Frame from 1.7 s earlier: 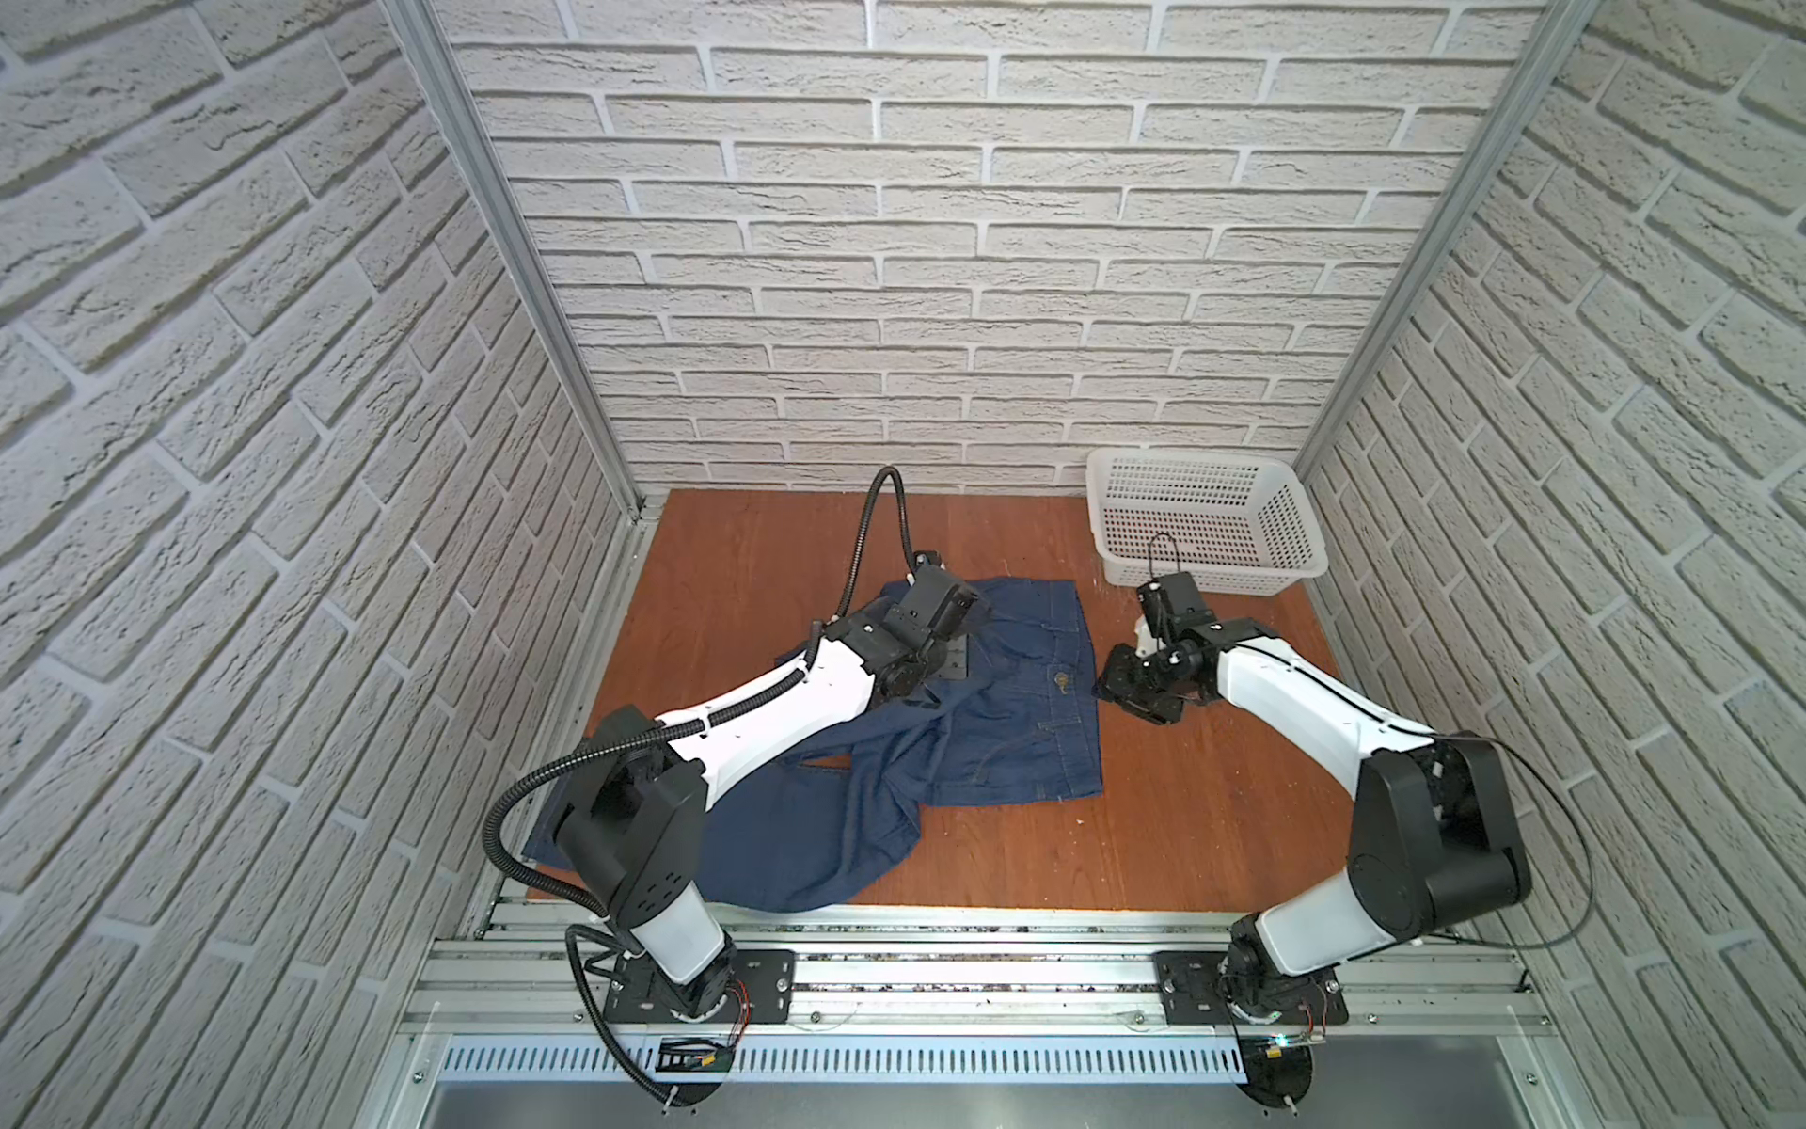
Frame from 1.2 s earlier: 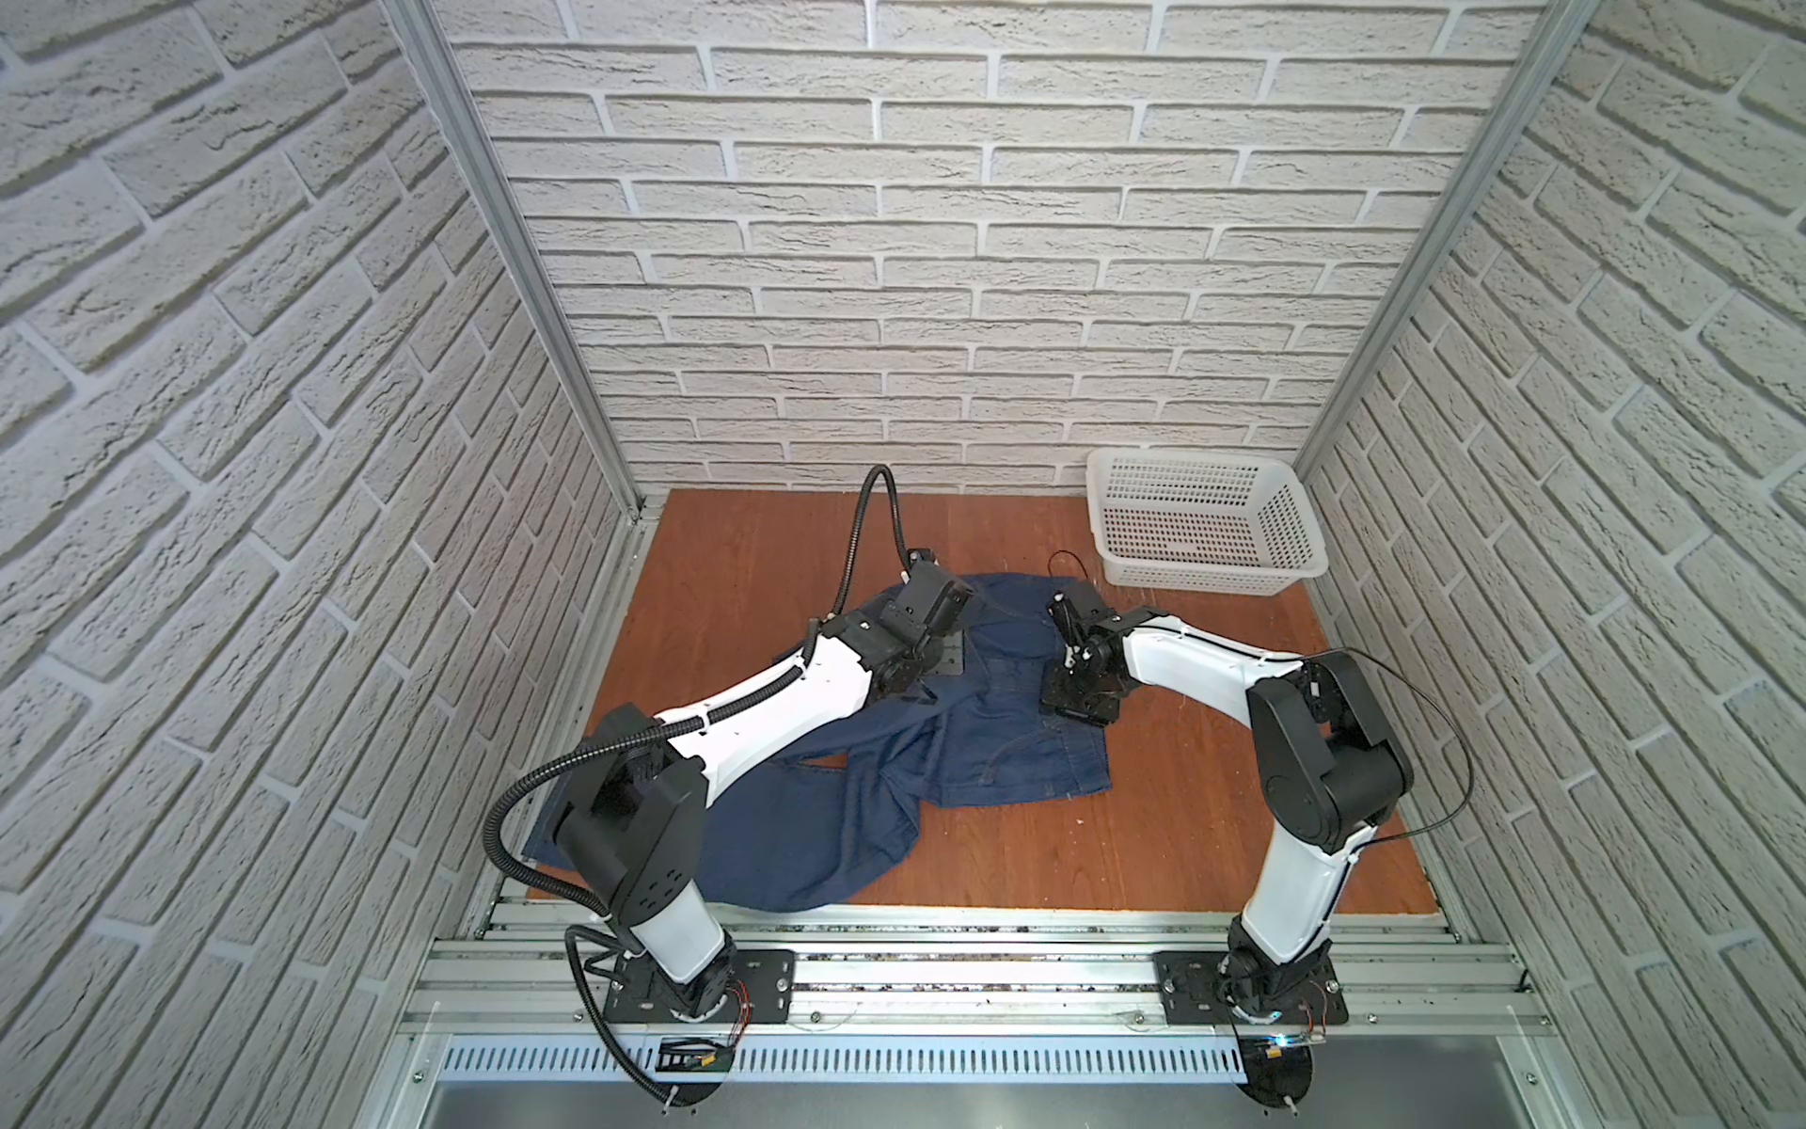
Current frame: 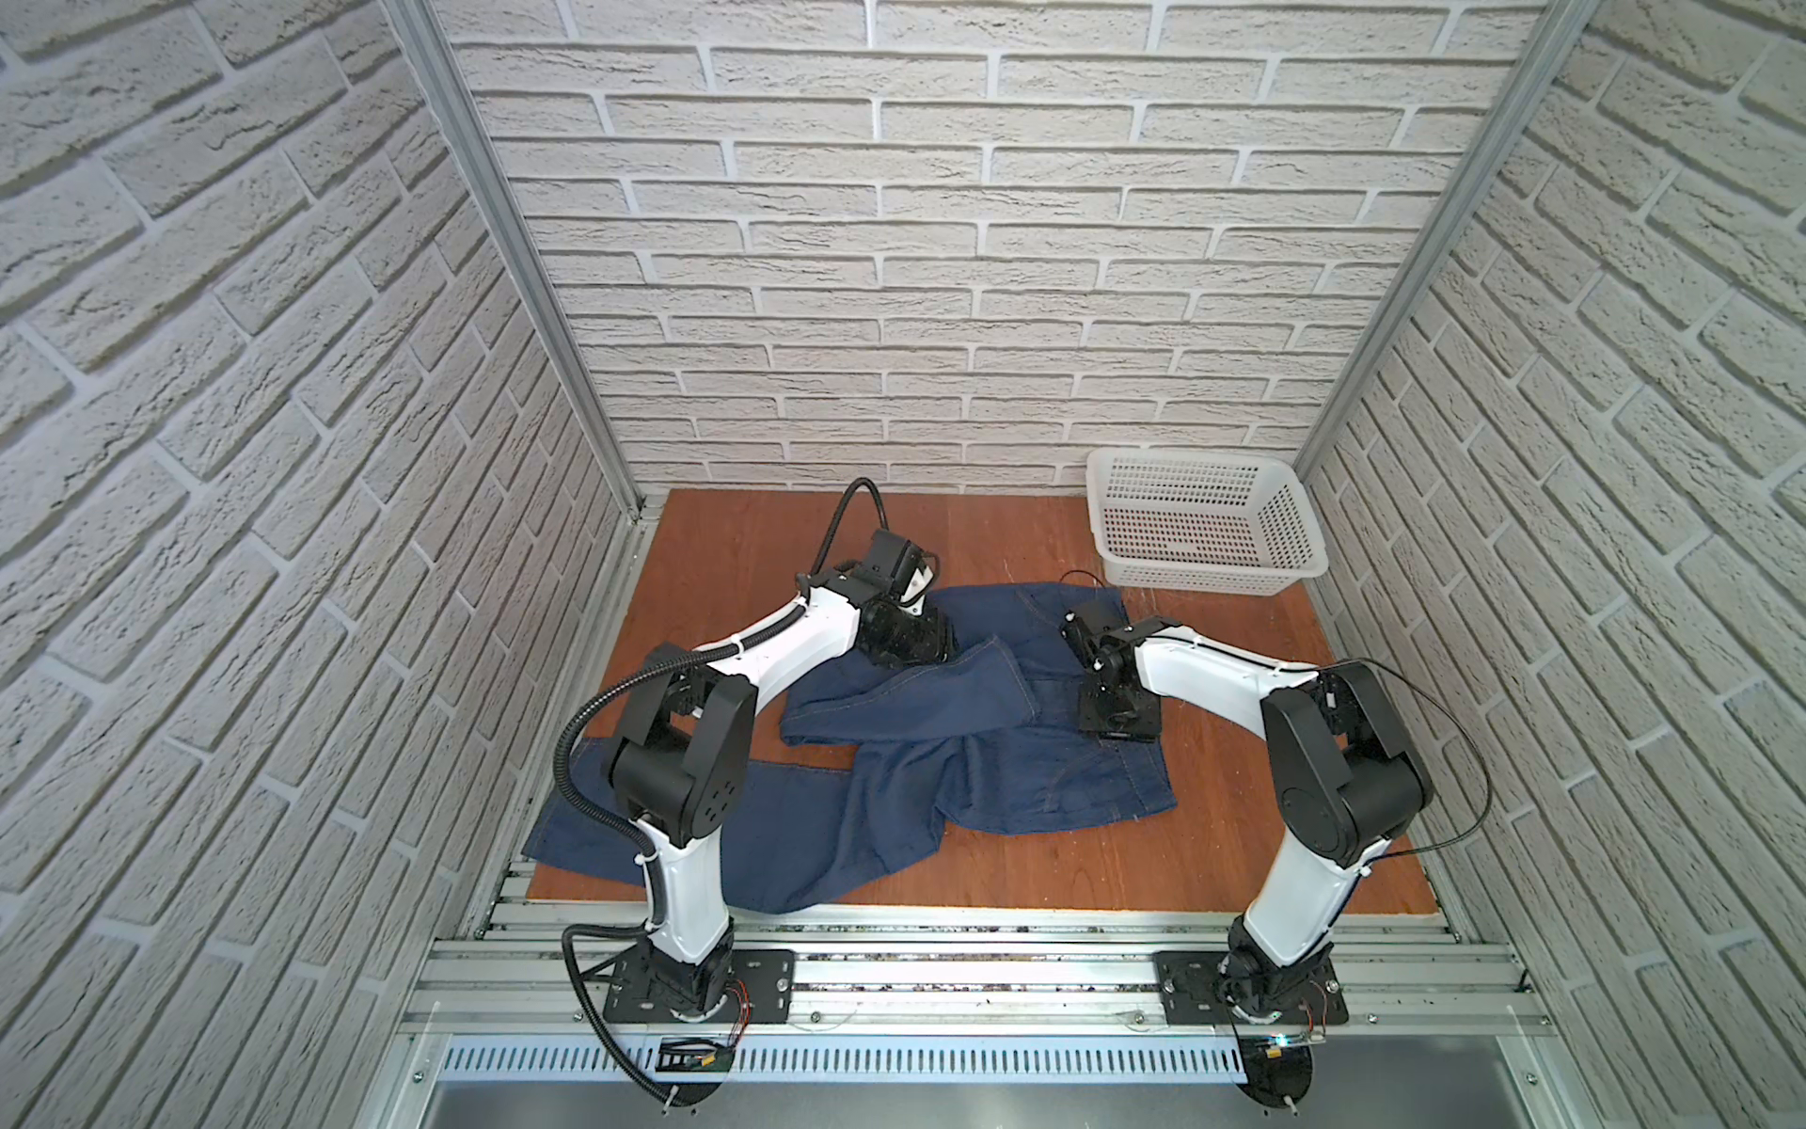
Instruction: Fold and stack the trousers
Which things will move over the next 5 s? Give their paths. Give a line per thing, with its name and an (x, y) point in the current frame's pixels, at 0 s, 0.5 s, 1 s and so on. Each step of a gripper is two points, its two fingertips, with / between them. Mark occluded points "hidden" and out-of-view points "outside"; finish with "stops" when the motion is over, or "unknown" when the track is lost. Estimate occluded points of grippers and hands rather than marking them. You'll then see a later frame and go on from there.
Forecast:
blue denim trousers: (897, 745) (897, 745) (897, 745) (910, 751) (926, 759) (940, 762) (940, 762) (943, 761) (959, 757) stops
robot's left gripper: (923, 658)/(958, 649) (950, 671)/(960, 668) (972, 686)/(984, 683) (935, 658)/(935, 658) (681, 643)/(682, 643) (611, 659)/(611, 658) (616, 645)/(617, 645) (615, 635)/(615, 635) (617, 636)/(617, 635) (646, 607)/(646, 606) (670, 558)/(670, 558)
robot's right gripper: (1101, 734)/(1132, 736) (1101, 734)/(1133, 736) (1101, 734)/(1133, 737) (1107, 735)/(1137, 738) (1151, 747)/(1182, 753) (1196, 757)/(1229, 765) (1116, 680)/(1145, 686) (1096, 683)/(1123, 688) (1169, 690)/(1195, 702) (1191, 703)/(1217, 716) (1189, 703)/(1215, 715)

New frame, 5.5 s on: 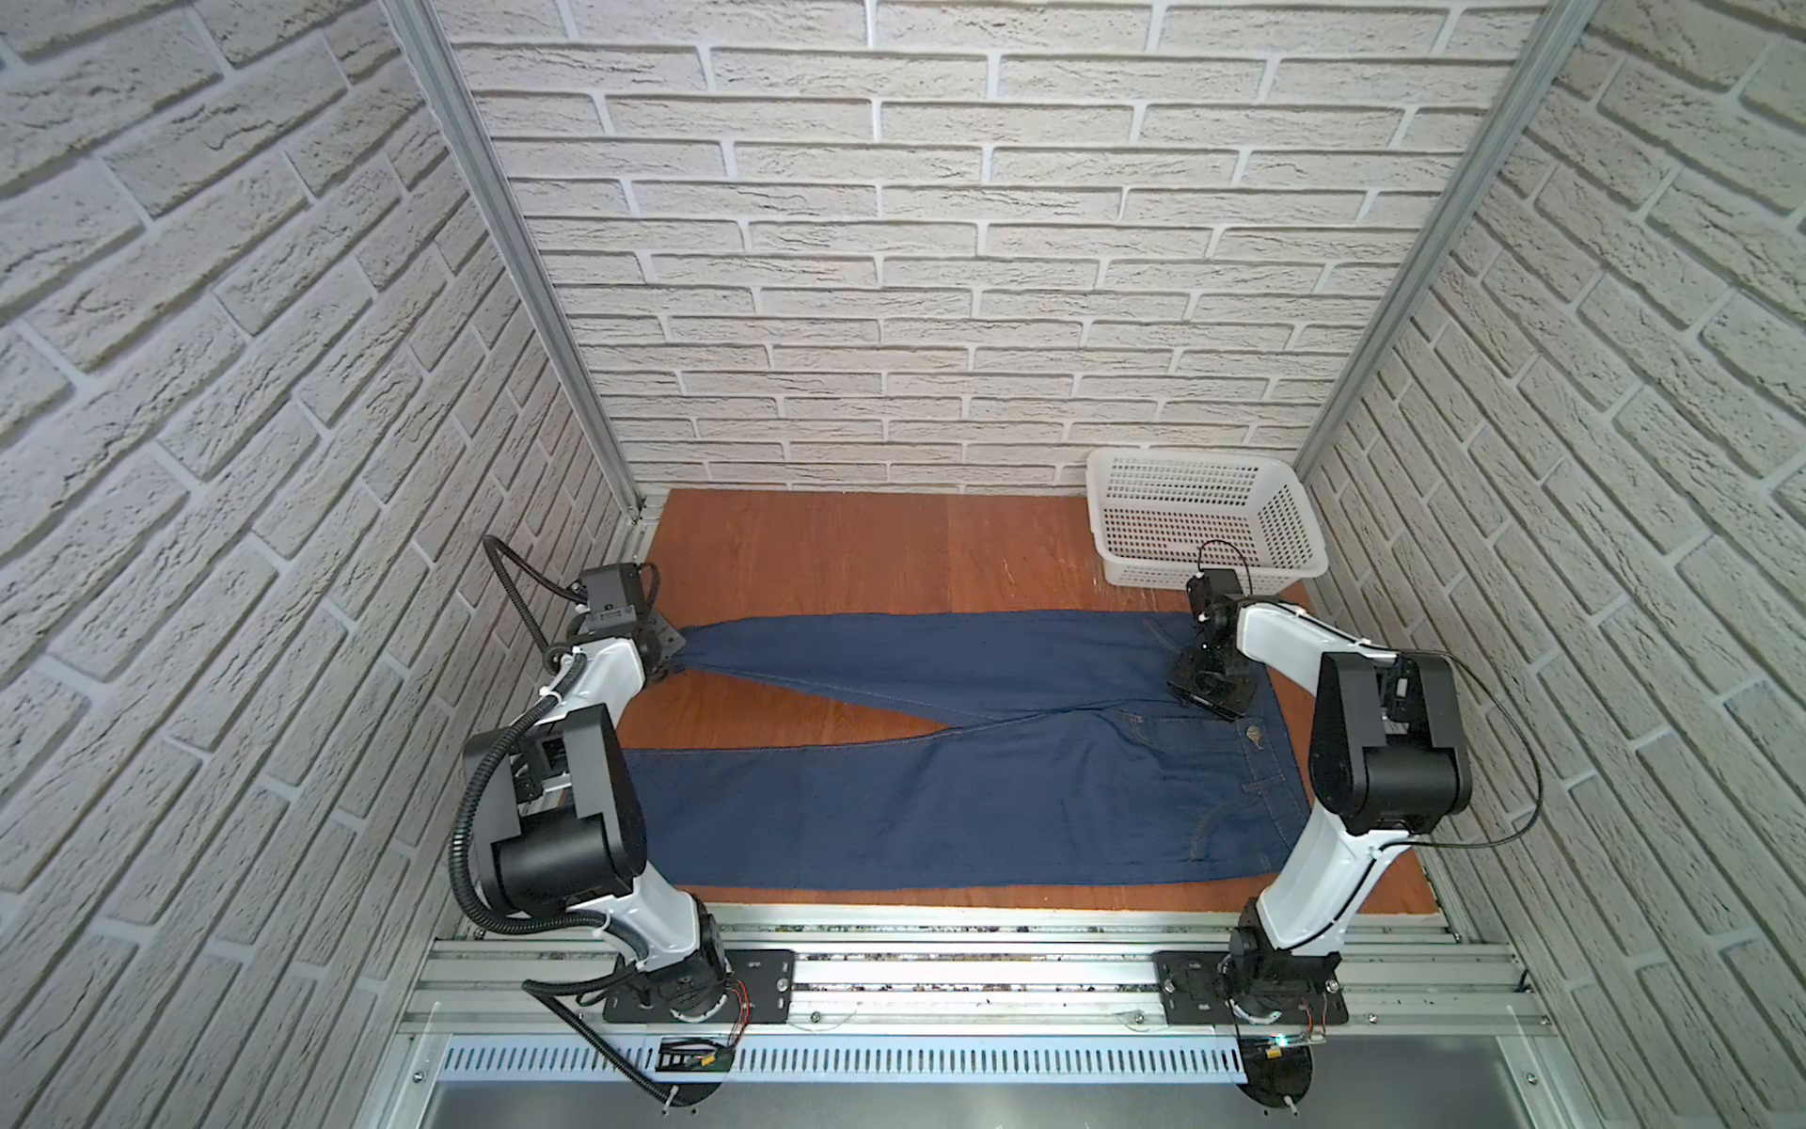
robot's left gripper: (639, 648)/(639, 648) (746, 597)/(746, 597) (880, 643)/(880, 643) (665, 643)/(667, 641) (599, 685)/(637, 650) (702, 680)/(733, 654) (691, 667)/(721, 639) (692, 661)/(724, 630) (612, 651)/(649, 608) stops
robot's right gripper: (1188, 703)/(1214, 715) (1187, 703)/(1214, 715) (1187, 703)/(1213, 715) (1186, 703)/(1213, 715) (1186, 705)/(1212, 718) (1154, 698)/(1180, 710) (1157, 680)/(1182, 692) (1168, 647)/(1194, 661) (1215, 613)/(1242, 629) (1242, 620)/(1265, 637) (1241, 606)/(1260, 620)

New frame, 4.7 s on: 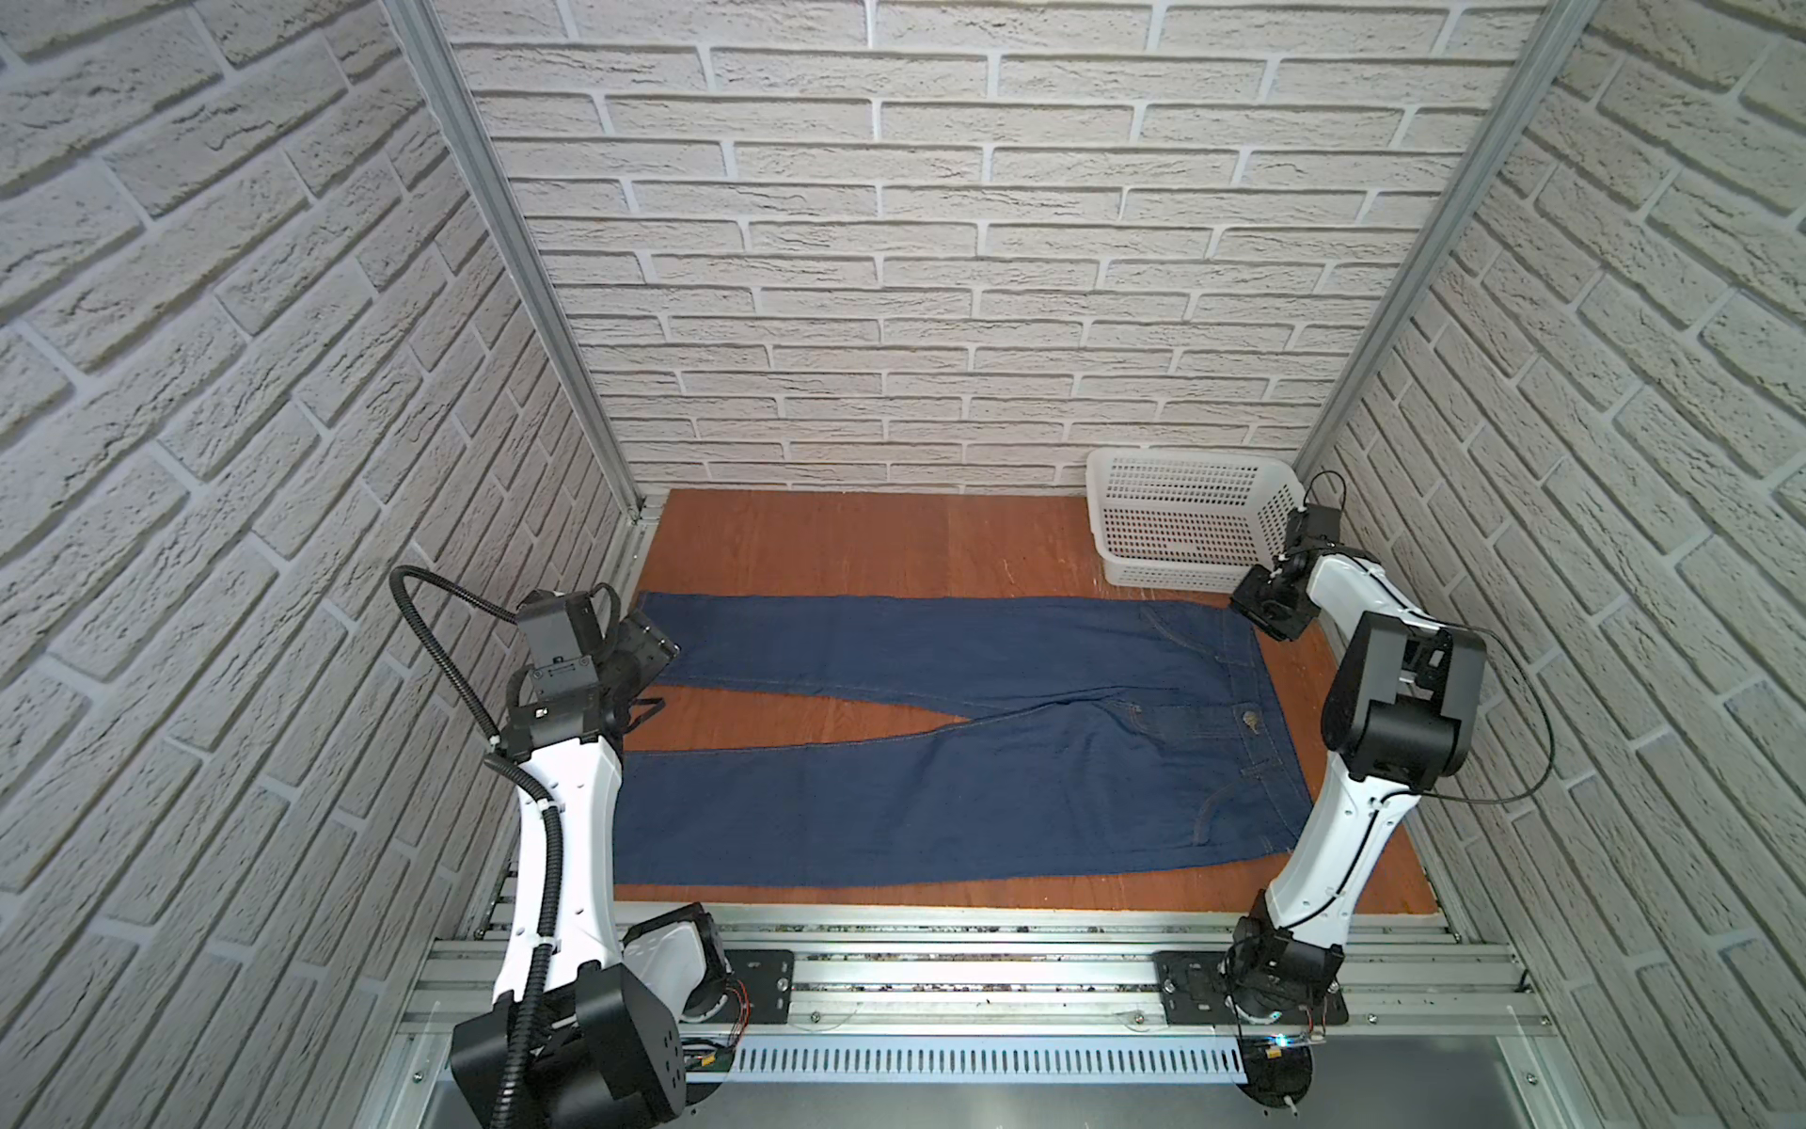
robot's right gripper: (1239, 609)/(1261, 624) (1243, 600)/(1261, 613) (1241, 596)/(1257, 607) (1251, 573)/(1267, 586) (1260, 590)/(1273, 602) (1247, 604)/(1260, 615) (1248, 598)/(1259, 608) (1240, 616)/(1250, 627) (1234, 615)/(1240, 624) (1230, 622)/(1230, 622) (1254, 627)/(1257, 630)

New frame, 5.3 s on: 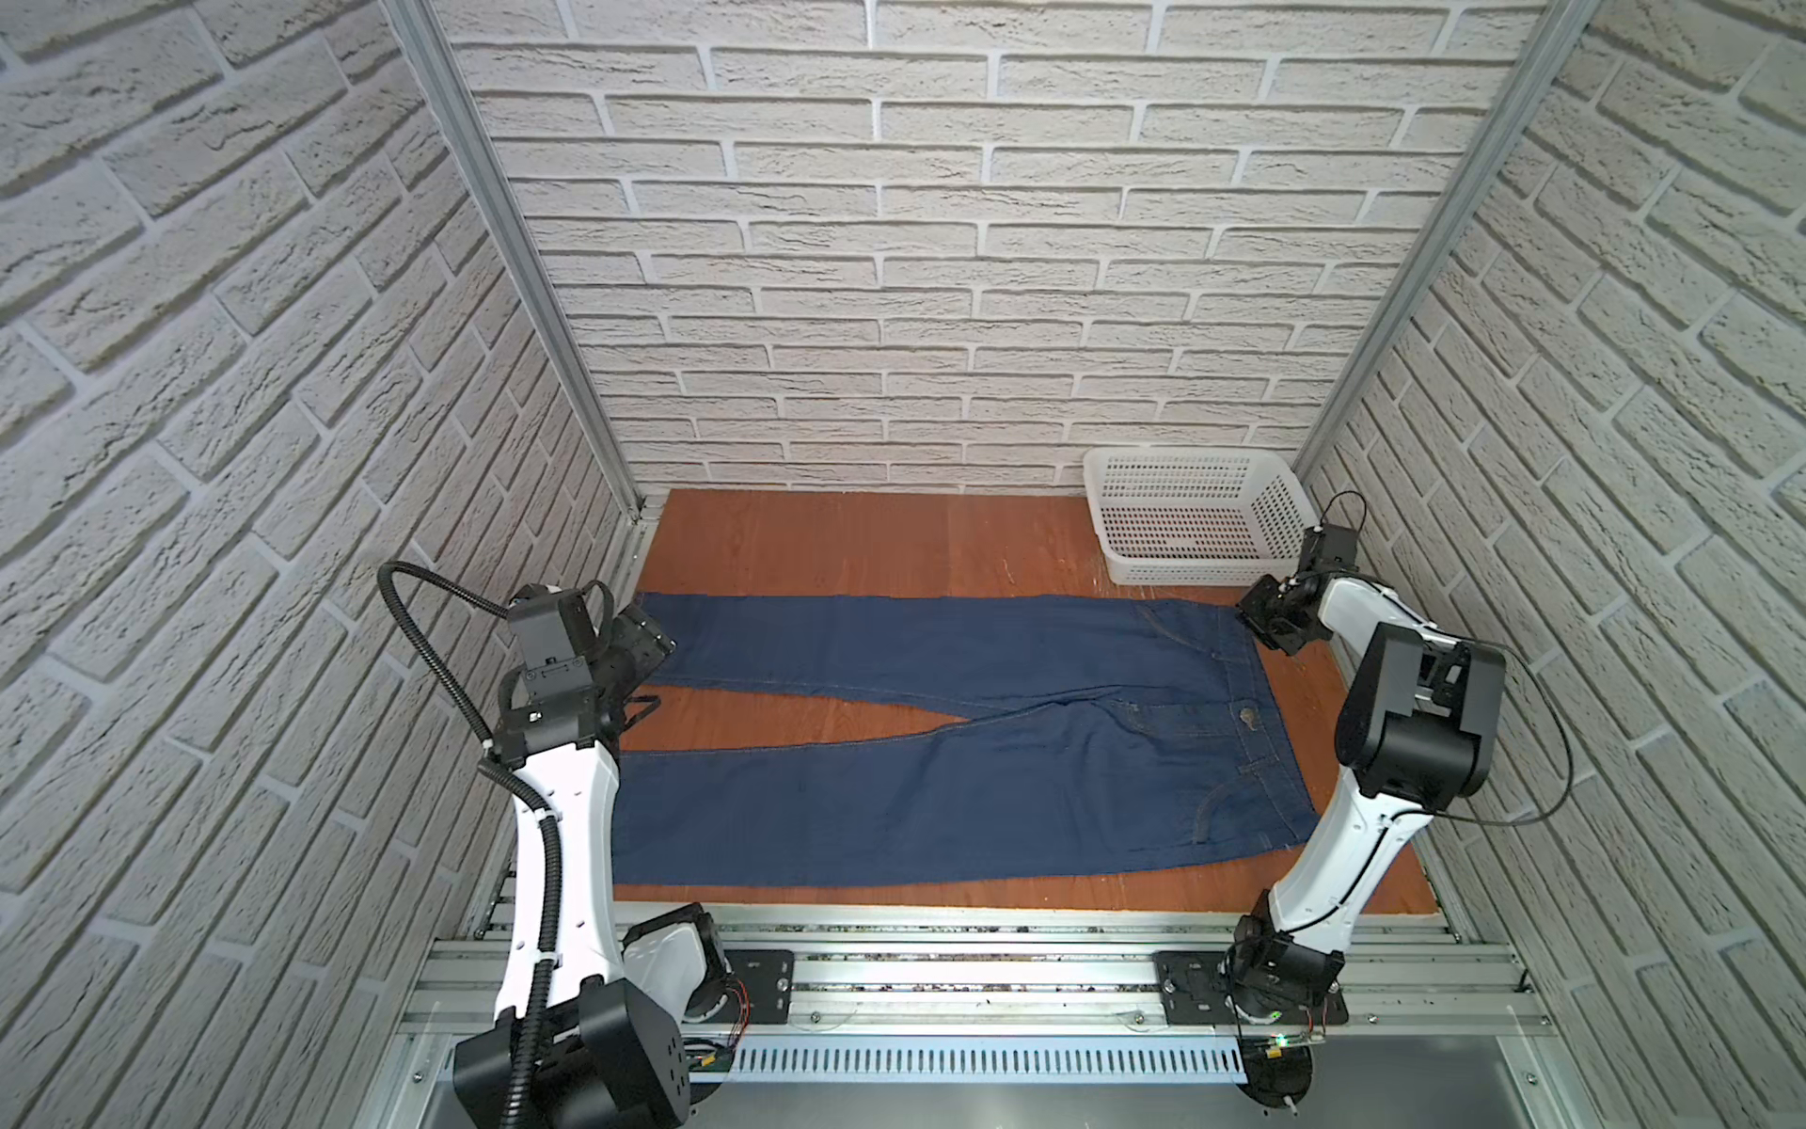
robot's left gripper: (611, 661)/(649, 616) (605, 656)/(644, 610) (596, 637)/(636, 592) (594, 642)/(635, 596) (594, 644)/(635, 599) (592, 648)/(634, 602) (609, 627)/(645, 582) (625, 547)/(655, 512) (638, 578)/(664, 553) (640, 591)/(660, 573) (646, 592)/(648, 591)
robot's right gripper: (1237, 616)/(1249, 627) (1225, 656)/(1232, 661) (1234, 695)/(1245, 704) (1260, 623)/(1276, 636) (1251, 644)/(1269, 658) (1254, 648)/(1259, 653) (1254, 644)/(1254, 644) (1253, 632)/(1253, 632) (1228, 627)/(1228, 627) stops

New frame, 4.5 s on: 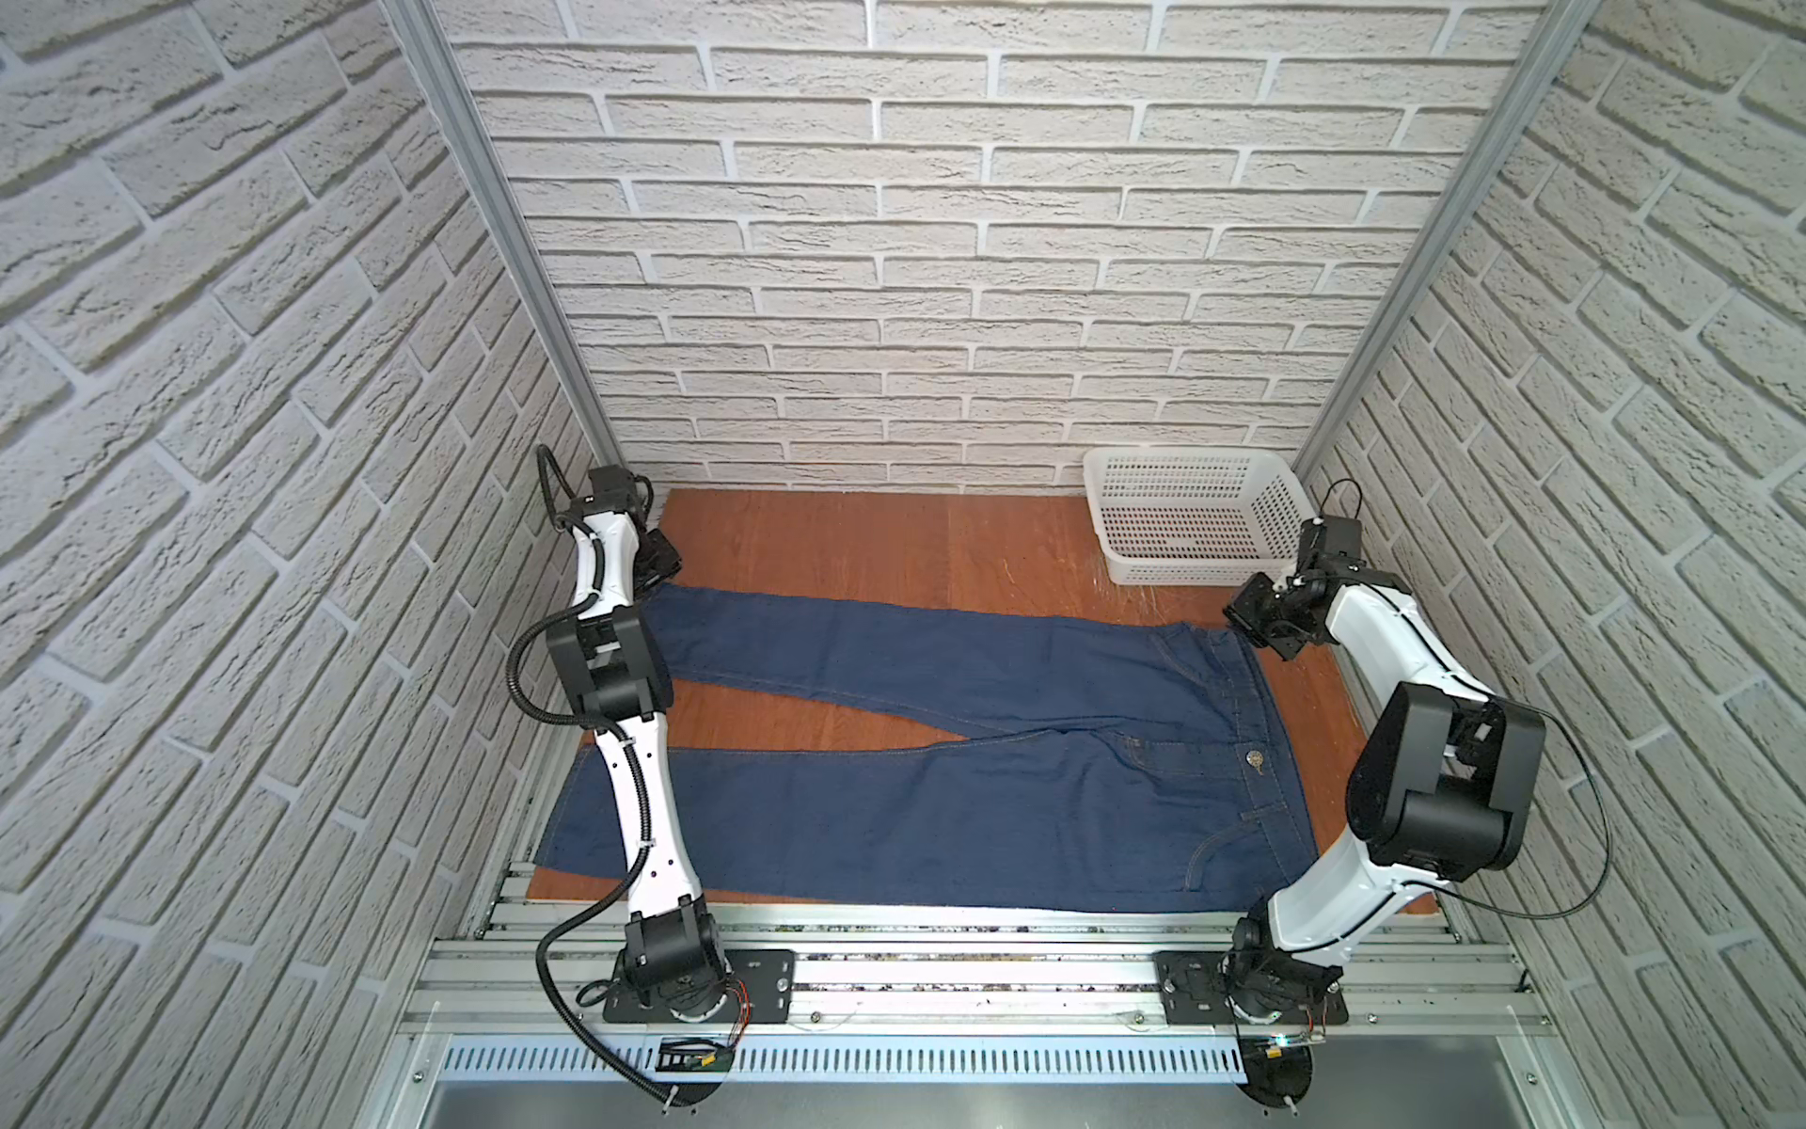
blue denim trousers: (954, 759) (954, 759) (948, 755) (944, 727) (951, 685) (951, 661) (954, 652) (937, 706) (937, 731) stops
robot's left gripper: (640, 591)/(660, 573) (646, 592)/(648, 591) (611, 600)/(612, 598) (578, 597)/(579, 595) (585, 495)/(586, 493) (593, 485)/(594, 483) (596, 499)/(597, 497) (559, 590)/(560, 587) (568, 670)/(568, 667) (534, 652)/(534, 649) (555, 713)/(555, 710)
robot's right gripper: (1229, 624)/(1229, 624) (1228, 627)/(1228, 627) (1244, 611)/(1244, 611) (1276, 576)/(1276, 576) (1273, 535)/(1273, 535) (1278, 510)/(1278, 510) (1280, 498)/(1280, 498) (1279, 567)/(1279, 567) (1300, 605)/(1300, 605) (1322, 577)/(1322, 577) (1318, 634)/(1318, 634)

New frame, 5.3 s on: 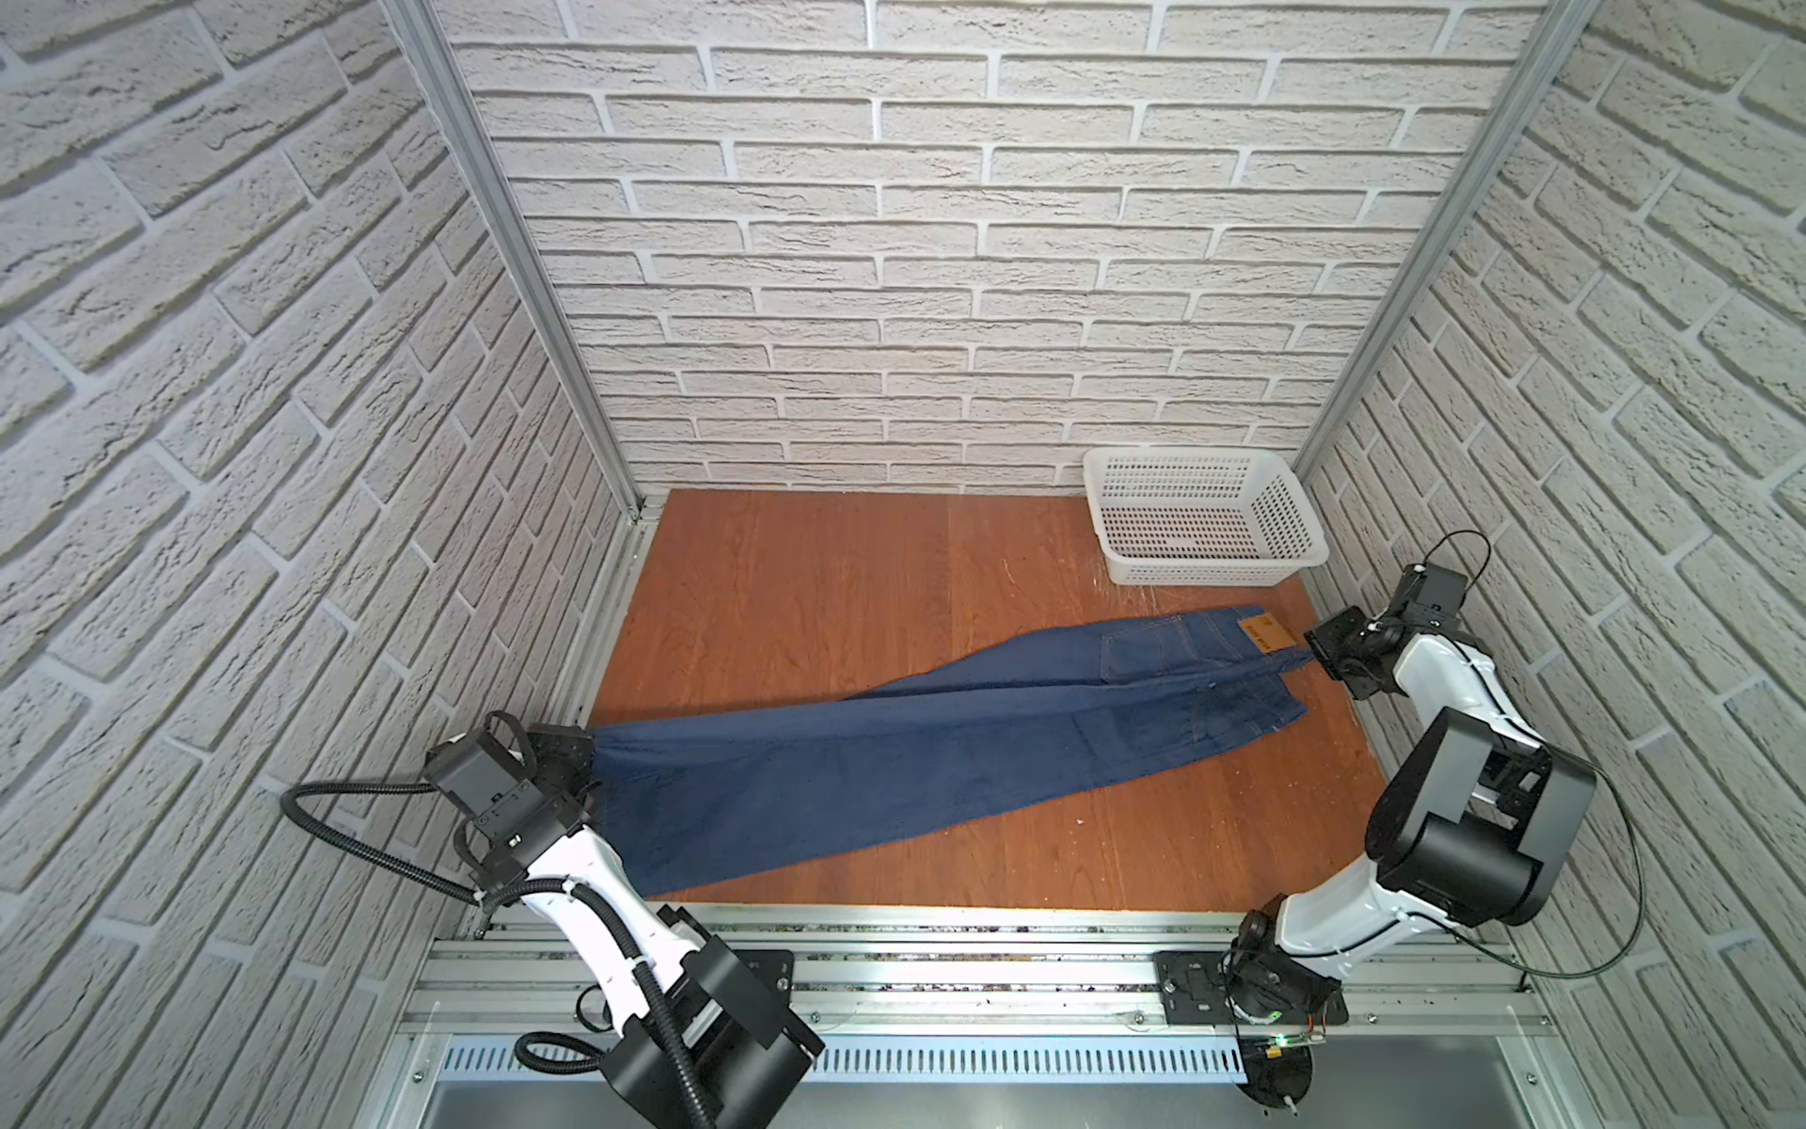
blue denim trousers: (931, 745) (940, 747) (948, 749) (954, 751) (954, 751) (954, 751) (954, 751) (966, 744) (997, 723) stops
robot's left gripper: (564, 732)/(564, 730) (555, 742)/(556, 740) (562, 763)/(562, 760) (568, 801)/(568, 799) (555, 842)/(555, 794) (568, 778)/(573, 734) (706, 776)/(713, 757) (710, 780)/(714, 771) (733, 684)/(738, 678) (738, 660)/(751, 647) (743, 719)/(752, 706)
robot's right gripper: (1318, 651)/(1318, 651) (1321, 653)/(1321, 653) (1337, 671)/(1337, 671) (1332, 701)/(1332, 701) (1336, 705)/(1351, 724) (1269, 643)/(1286, 660) (1166, 686)/(1179, 695) (1187, 713)/(1199, 722) (1223, 745)/(1233, 755) (1207, 717)/(1218, 726) (1086, 758)/(1086, 758)

